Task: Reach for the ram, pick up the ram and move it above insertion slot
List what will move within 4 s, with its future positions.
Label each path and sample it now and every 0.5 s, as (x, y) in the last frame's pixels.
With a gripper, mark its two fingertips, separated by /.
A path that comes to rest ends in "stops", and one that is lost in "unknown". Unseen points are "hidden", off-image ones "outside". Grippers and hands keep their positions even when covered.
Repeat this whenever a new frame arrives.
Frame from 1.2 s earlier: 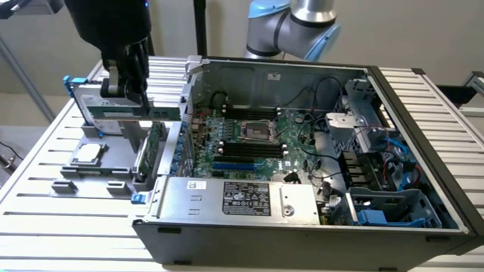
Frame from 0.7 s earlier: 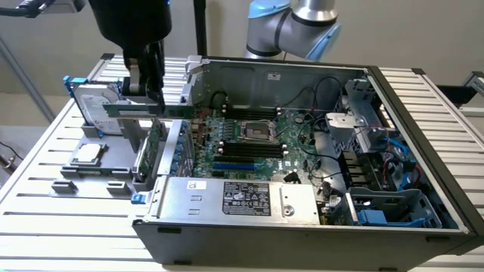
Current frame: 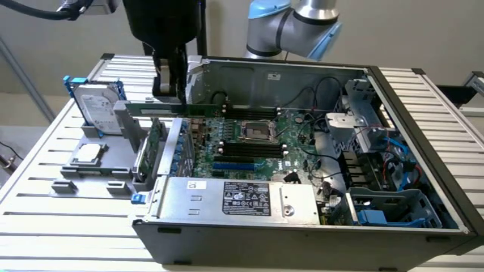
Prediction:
green RAM stick: (172, 110) (187, 110) (202, 109) (217, 108) (227, 104) (237, 100) (243, 96) (249, 92) (254, 90)
gripper: (182, 109)/(182, 110) (197, 109)/(197, 110) (212, 108)/(212, 110) (227, 107)/(227, 109) (238, 105)/(238, 106) (246, 100)/(246, 102) (252, 95)/(252, 97) (258, 91)/(258, 92) (263, 89)/(263, 90)

